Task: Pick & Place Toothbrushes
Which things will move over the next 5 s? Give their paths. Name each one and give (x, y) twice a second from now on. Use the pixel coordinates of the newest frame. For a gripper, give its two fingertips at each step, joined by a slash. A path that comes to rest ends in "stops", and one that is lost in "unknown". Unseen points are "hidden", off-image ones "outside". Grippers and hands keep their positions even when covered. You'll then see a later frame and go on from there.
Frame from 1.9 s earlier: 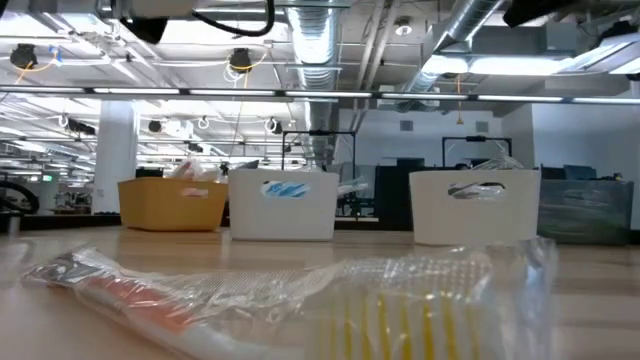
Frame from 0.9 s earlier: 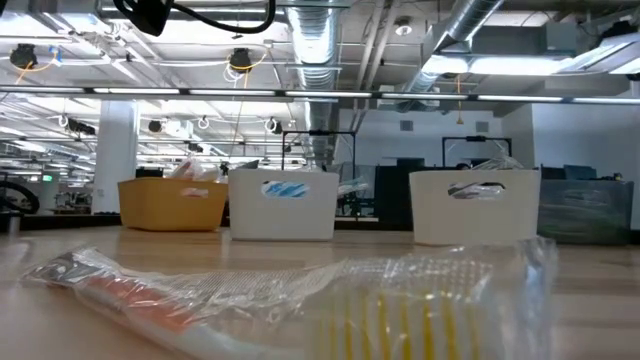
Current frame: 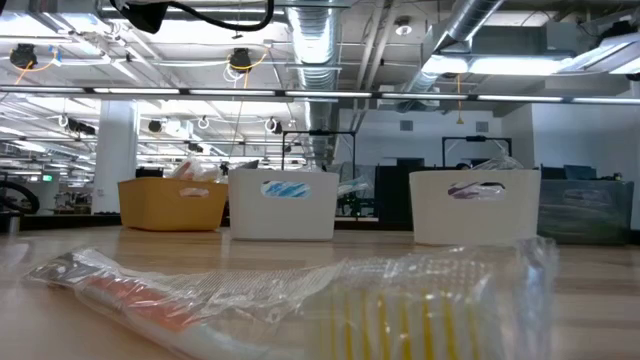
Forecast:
green toothbrush in clear wrapper: hidden (205, 5) (332, 72) (443, 54) (520, 58) (528, 58) (515, 6) (480, 43) (471, 68) (481, 73) (491, 77)
robot's left gripper: outside outside outside outside outside outside outside outside (220, 6)/outside (223, 12)/outside (219, 15)/outside
robot's right gripper: outside outside outside outside (581, 1)/(581, 1) (584, 7)/(584, 7) outside (529, 20)/(529, 20) (503, 45)/(503, 45) (501, 14)/(501, 14) (497, 49)/(497, 49)

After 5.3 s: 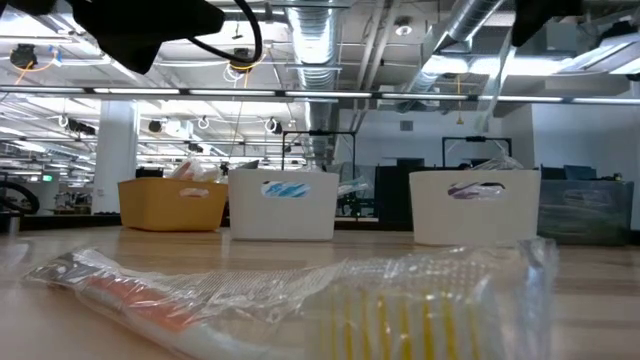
green toothbrush in clear wrapper: (497, 80) (522, 101) (538, 121) (536, 135) (523, 139) (518, 148) (514, 158) (513, 169) (501, 166) (507, 171) (558, 196)
robot's left gripper: (217, 13)/outside outside (216, 7)/outside (216, 8)/outside (217, 7)/outside (217, 6)/outside outside (213, 3)/outside stops
robot's right gripper: (514, 46)/(514, 46) (562, 71)/(562, 71) (560, 93)/(560, 93) (553, 101)/(553, 101) (536, 106)/(536, 106) (514, 107)/(514, 107) (527, 130)/(527, 130) (532, 149)/(532, 149) (512, 144)/(512, 144) (519, 150)/(523, 150) (531, 163)/(550, 161)

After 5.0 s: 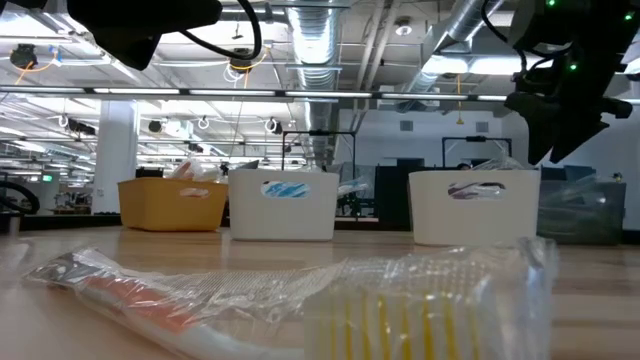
orange toothbrush in clear wrapper: (290, 310) (290, 310) (290, 310) (290, 310) (290, 310) (292, 311) (282, 300) (262, 116) (221, 77) (191, 95) (170, 142)
robot's left gripper: (213, 3)/outside (212, 2)/outside outside outside (196, 140)/(75, 135) (173, 269)/(83, 297) (129, 344)/outside (146, 171)/(131, 170) (190, 11)/(188, 9) (179, 94)/(179, 94) (161, 135)/(161, 135)
robot's right gripper: (531, 163)/(550, 161) (518, 139)/(534, 143) (533, 24)/(529, 41) outside outside outside outside outside outside/(570, 13) outside/(571, 22) outside/(575, 20)

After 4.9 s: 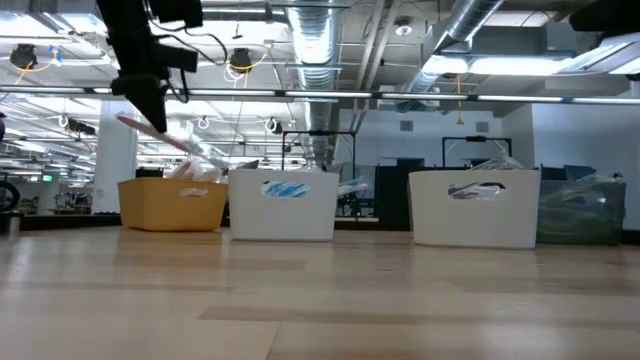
orange toothbrush in clear wrapper: (172, 141) (161, 147) (153, 153) (159, 161) (164, 168) (167, 172) (172, 172) (180, 178) stops
robot's left gripper: (163, 131)/(163, 131) (146, 134)/(146, 134) (142, 138)/(142, 138) (147, 140)/(147, 140) (163, 158)/(163, 158) (163, 161)/(163, 161) (166, 160)/(167, 160) (167, 159)/(177, 159) (180, 103)/(186, 99) (178, 72)/(178, 71) (195, 70)/(195, 70)
robot's right gripper: outside/(575, 20) outside/(572, 22) outside/(560, 30) outside/(560, 30) outside/(560, 31) outside/(564, 33) outside/(567, 35) outside/(567, 36) outside/(568, 23) (517, 21)/(515, 26) outside

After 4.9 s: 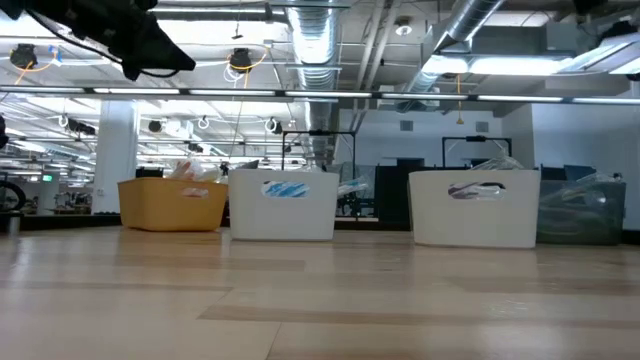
robot's left gripper: (194, 67)/(194, 67) (203, 76)/(203, 76) (195, 109)/(194, 109) (187, 76)/(187, 76) (159, 18)/(159, 18) (146, 20)/(146, 20) (161, 93)/(161, 93) (162, 95)/(162, 95) (163, 93)/(162, 93) (161, 71)/(161, 70) (162, 72)/(161, 71)
robot's right gripper: outside (545, 18)/(545, 18) (534, 98)/(534, 98) (521, 102)/(521, 102) stops

